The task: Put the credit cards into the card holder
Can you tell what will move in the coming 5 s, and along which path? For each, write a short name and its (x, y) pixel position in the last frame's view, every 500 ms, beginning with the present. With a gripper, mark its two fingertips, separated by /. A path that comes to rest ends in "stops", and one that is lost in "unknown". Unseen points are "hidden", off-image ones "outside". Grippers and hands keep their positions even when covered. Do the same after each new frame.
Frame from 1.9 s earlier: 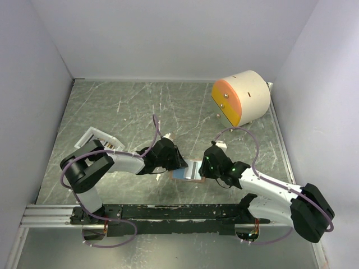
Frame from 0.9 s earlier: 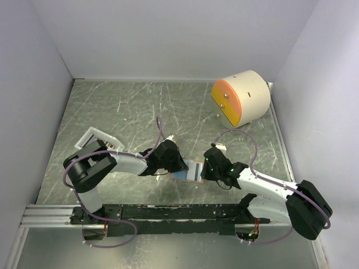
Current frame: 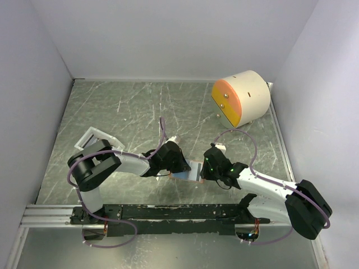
robot's left gripper: (190, 169)/(191, 169) (186, 167)/(193, 166) (173, 156)/(182, 156) (140, 137)/(149, 139) (103, 136)/(110, 138) (96, 141)/(102, 144) (104, 143)/(109, 147) (103, 144)/(108, 147) (101, 144)/(105, 147) (102, 141)/(107, 145) (103, 143)/(108, 147)
robot's right gripper: (201, 174)/(204, 174) (199, 171)/(205, 172) (198, 166)/(206, 167) (196, 163)/(204, 164) stops

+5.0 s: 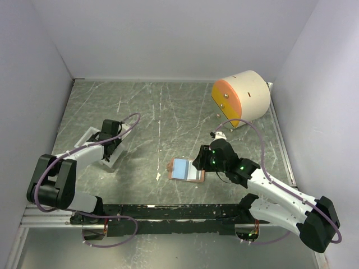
orange credit card: hidden hidden hidden hidden hidden hidden hidden hidden hidden (141, 138) (153, 145)
robot's left gripper: (103, 143)/(108, 147) (97, 139)/(101, 142) (96, 140)/(99, 143) (93, 138)/(96, 140) (93, 137)/(95, 138) (95, 137)/(96, 138) (98, 138)/(98, 138) (99, 127)/(99, 127) (112, 122)/(112, 122) (140, 137)/(140, 137) (151, 142)/(151, 142)
robot's right gripper: (194, 163)/(201, 163) (194, 163)/(202, 163) (195, 163)/(202, 163) (195, 163)/(203, 163) (195, 163)/(203, 163) (195, 163)/(203, 163) (194, 164)/(202, 164) (193, 165)/(200, 165) (188, 162)/(195, 162) (175, 152)/(180, 152) (164, 149)/(167, 150)

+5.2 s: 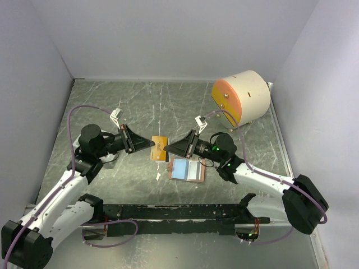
grey card with black stripe: (162, 150) (167, 156) (180, 162) (190, 166) (192, 168) (191, 167) (190, 167) (188, 168) stops
orange credit card: (159, 148) (159, 148) (164, 159) (166, 172) (166, 178) (165, 179) stops
robot's left gripper: (154, 143)/(154, 143) (154, 143)/(154, 143) (156, 149)/(156, 149) (166, 168)/(166, 168) (166, 172)/(166, 172) (163, 173)/(163, 173) stops
robot's right gripper: (164, 148)/(165, 148) (169, 153)/(169, 153) (183, 159)/(183, 159) (193, 165)/(194, 165) (194, 165)/(194, 165) (194, 164)/(194, 165) (192, 165)/(192, 166) (192, 168)/(192, 168) (191, 168)/(191, 168) stops

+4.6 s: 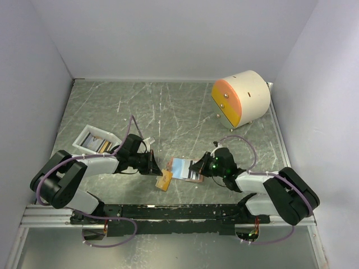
grey card with black stripe: (187, 169) (187, 169) (186, 169) (184, 169) (182, 169) (180, 168) (180, 169) (179, 169) (178, 170) (177, 170) (175, 172)
orange credit card: (164, 180) (165, 181) (165, 182) (165, 181) (164, 180) (164, 181) (161, 176) (151, 159) (147, 159) (146, 161) (155, 164)
robot's left gripper: (162, 174)/(162, 174) (162, 175)/(162, 175) (164, 176)/(164, 176) (162, 174)/(162, 174) (162, 174)/(162, 174) (162, 175)/(162, 175) (161, 173)/(161, 173) (146, 152)/(146, 152) (140, 152)/(140, 152) (144, 156)/(144, 156) (154, 159)/(154, 159)
robot's right gripper: (190, 168)/(191, 168) (189, 167)/(190, 168) (192, 165)/(198, 167) (191, 168)/(193, 169) (187, 168)/(188, 168) (185, 167)/(186, 167) (179, 160)/(190, 163) (174, 164)/(188, 167) (173, 167)/(186, 169) (173, 168)/(185, 169) (171, 170)/(182, 171)

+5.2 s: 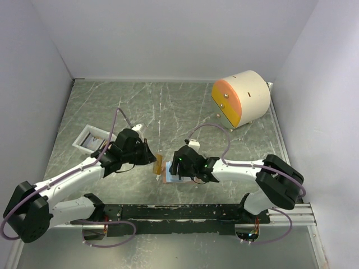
orange credit card: (158, 164) (161, 164) (162, 164) (164, 165) (166, 167) (170, 168) (174, 168) (177, 169) (178, 169) (176, 170) (175, 174)
robot's left gripper: (156, 159)/(156, 159) (160, 158)/(160, 158) (160, 158)/(160, 158) (162, 160)/(162, 160) (162, 162)/(162, 162) (166, 164)/(166, 164) (173, 163)/(173, 163) (174, 164)/(174, 164) (175, 165)/(175, 165) (174, 165)/(174, 165) (173, 169)/(173, 169)
robot's right gripper: (170, 170)/(181, 171) (171, 170)/(181, 172) (170, 169)/(179, 171) (170, 170)/(179, 171) (170, 170)/(179, 171) (170, 169)/(183, 171) (178, 162)/(191, 163) (185, 165)/(193, 165) (186, 166)/(194, 167) (191, 168)/(197, 169) (192, 172)/(198, 173)

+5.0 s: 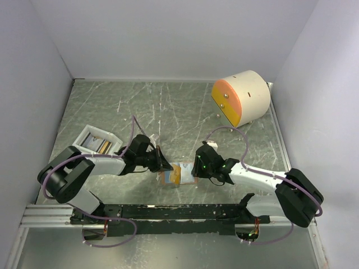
robot's left gripper: (173, 169)/(173, 169) (173, 170)/(173, 170) (172, 168)/(172, 168) (171, 167)/(171, 167) (172, 166)/(172, 166) stops

